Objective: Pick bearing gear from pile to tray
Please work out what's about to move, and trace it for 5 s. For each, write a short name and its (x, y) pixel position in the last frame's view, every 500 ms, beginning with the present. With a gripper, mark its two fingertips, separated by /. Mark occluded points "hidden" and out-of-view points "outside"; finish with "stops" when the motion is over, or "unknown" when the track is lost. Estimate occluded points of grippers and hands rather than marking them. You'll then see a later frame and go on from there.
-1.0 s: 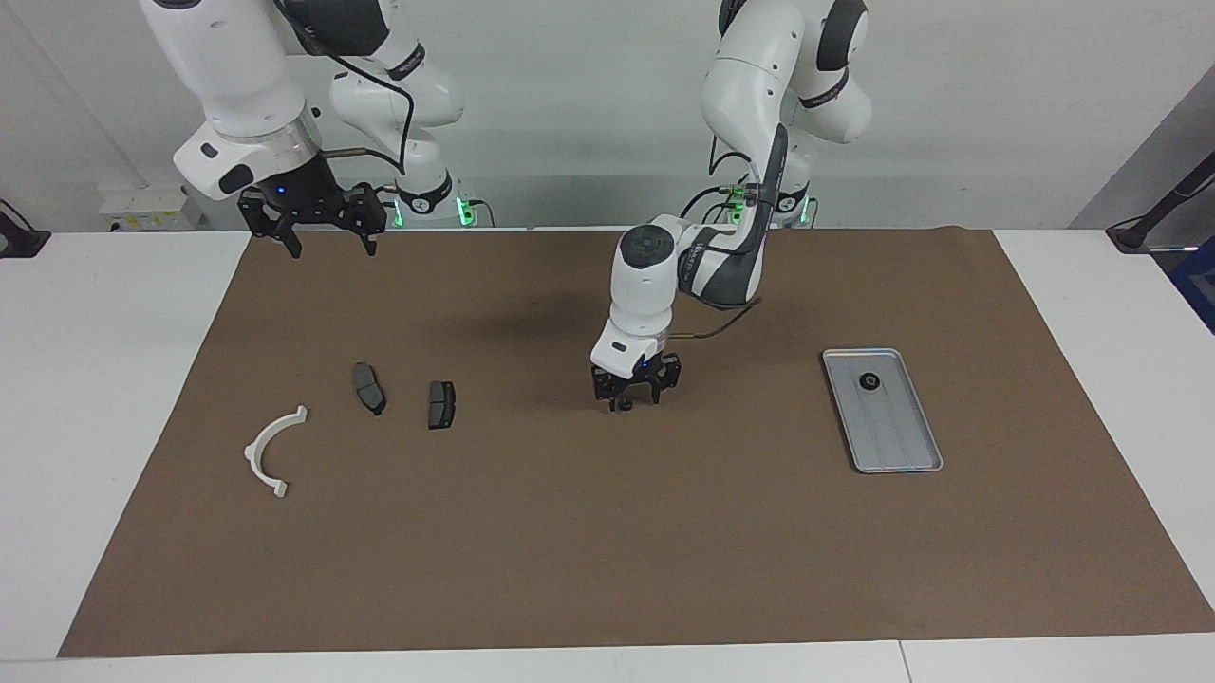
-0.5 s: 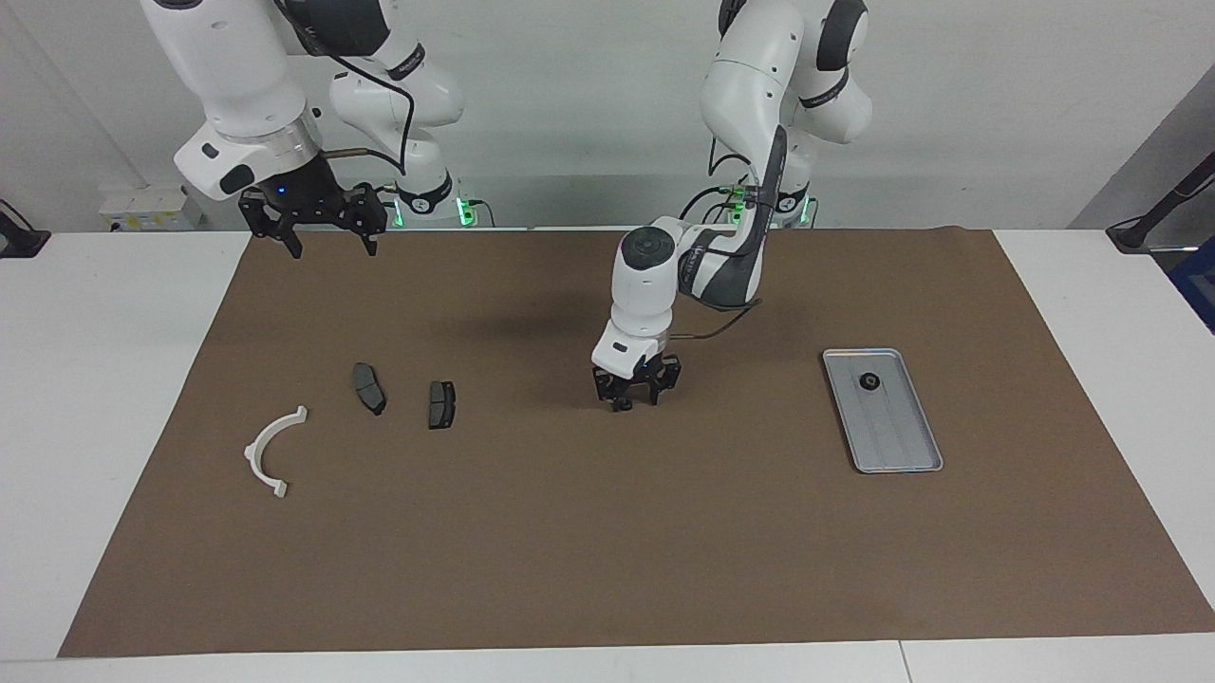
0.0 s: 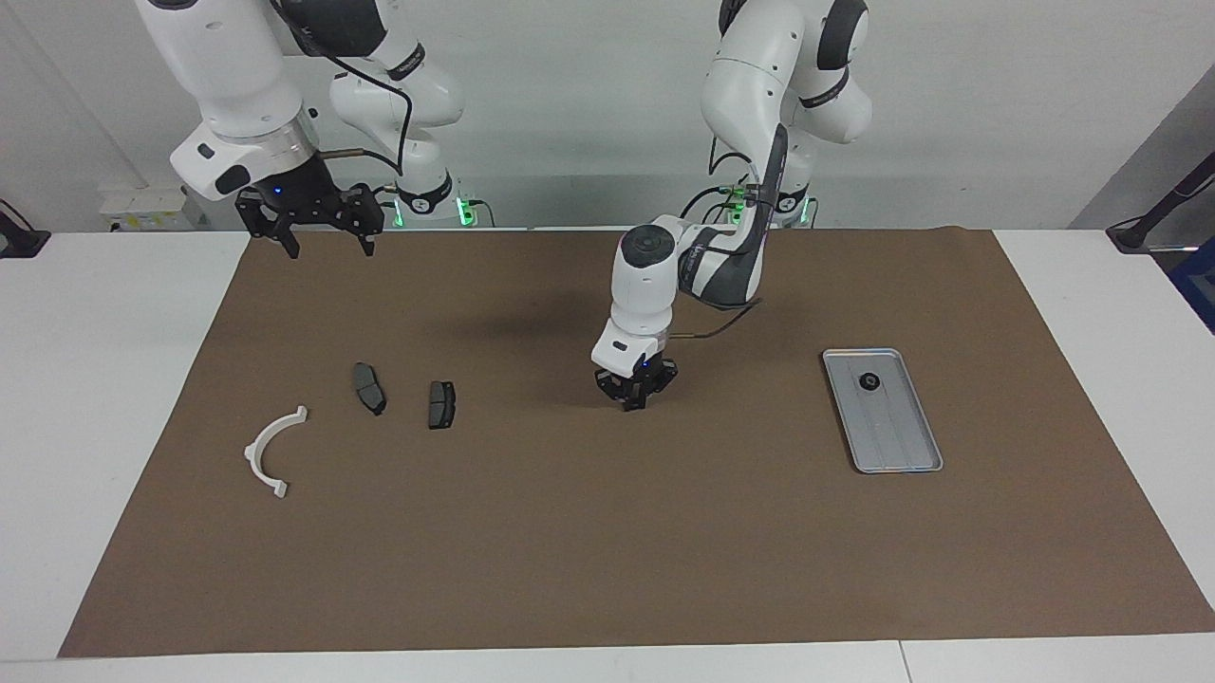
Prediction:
small black bearing gear: (628, 406) (668, 414) (847, 432) (914, 426) (898, 424) (887, 426) stops
robot's left gripper: (626, 408)/(638, 406) (662, 414)/(676, 411) (919, 428)/(935, 426) (933, 416)/(947, 416) (893, 428)/(906, 428) (886, 427)/(899, 427) (881, 430)/(894, 430) (872, 428)/(909, 428) (946, 386)/(1000, 379) (941, 271)/(999, 266) (882, 237)/(946, 236)

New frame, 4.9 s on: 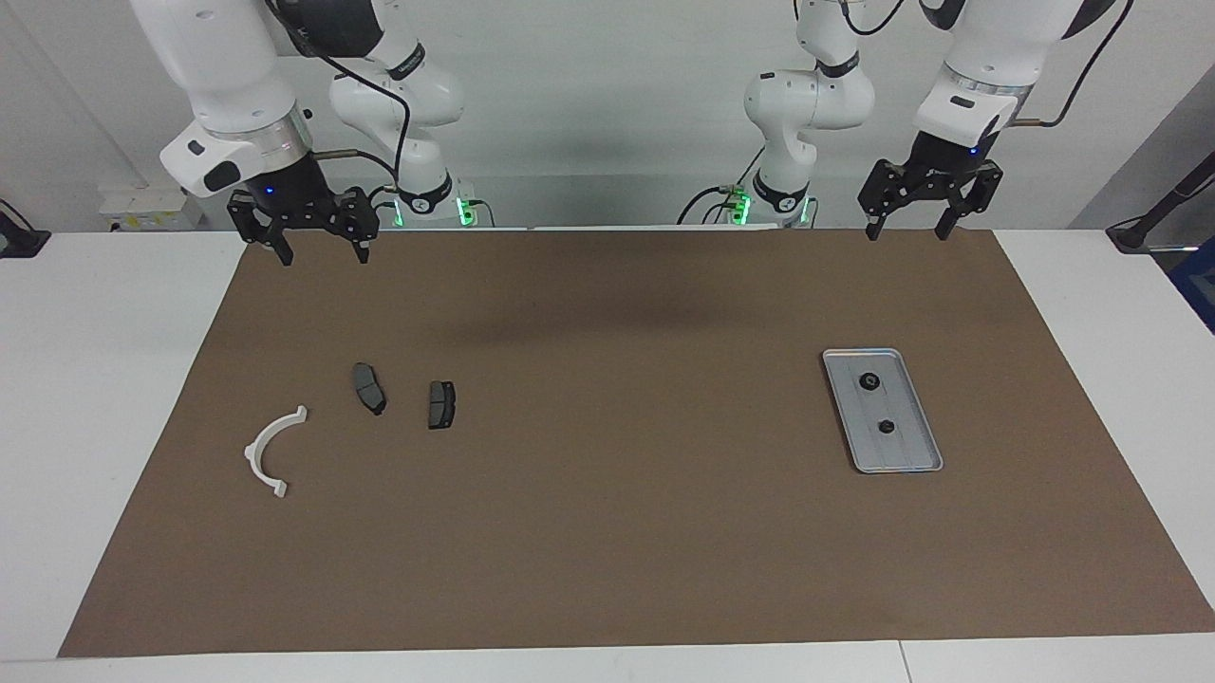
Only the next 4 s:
robot's left gripper: (877, 235)/(941, 235) (897, 246)/(960, 244) (914, 246)/(978, 243) (929, 244)/(992, 240) (929, 256)/(992, 251) (924, 264)/(986, 259) (920, 264)/(982, 260) (912, 264)/(973, 261) (909, 263)/(970, 262)

